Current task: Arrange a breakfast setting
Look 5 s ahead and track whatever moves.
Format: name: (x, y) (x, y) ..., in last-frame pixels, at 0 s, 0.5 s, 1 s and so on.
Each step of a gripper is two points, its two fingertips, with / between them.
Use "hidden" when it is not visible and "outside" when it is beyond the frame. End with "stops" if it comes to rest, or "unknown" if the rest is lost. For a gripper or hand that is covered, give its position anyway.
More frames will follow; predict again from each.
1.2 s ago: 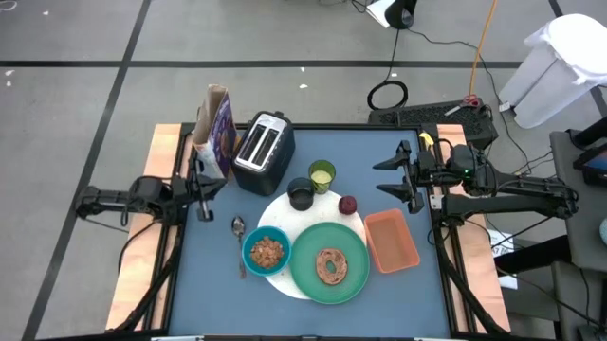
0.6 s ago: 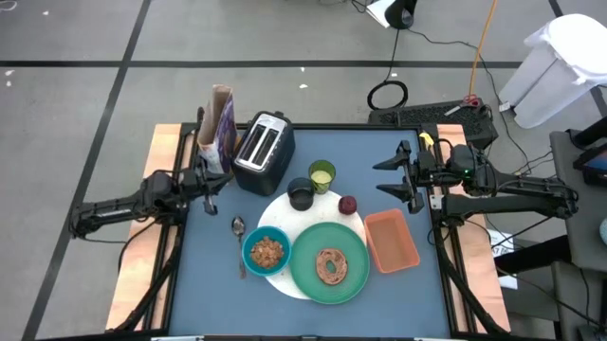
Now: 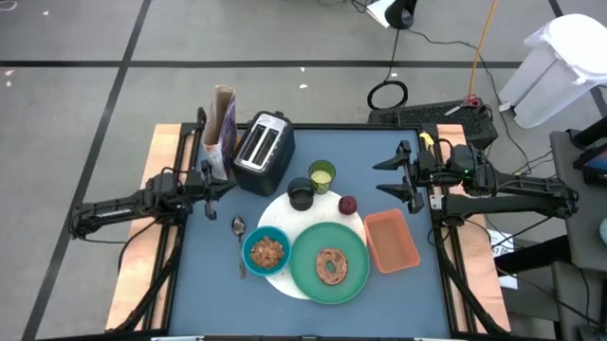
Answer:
robot's left gripper: (237, 184)/(237, 184) (238, 189)/(238, 189) (237, 200)/(237, 200) stops
robot's right gripper: (377, 185)/(373, 168) (377, 185)/(373, 168) (377, 185)/(373, 168) (374, 185)/(372, 174) (374, 186)/(374, 186) (382, 195)/(382, 195) (384, 199)/(384, 199) (386, 200)/(386, 200) (385, 188)/(385, 188) (380, 193)/(380, 193) (377, 196)/(377, 196)

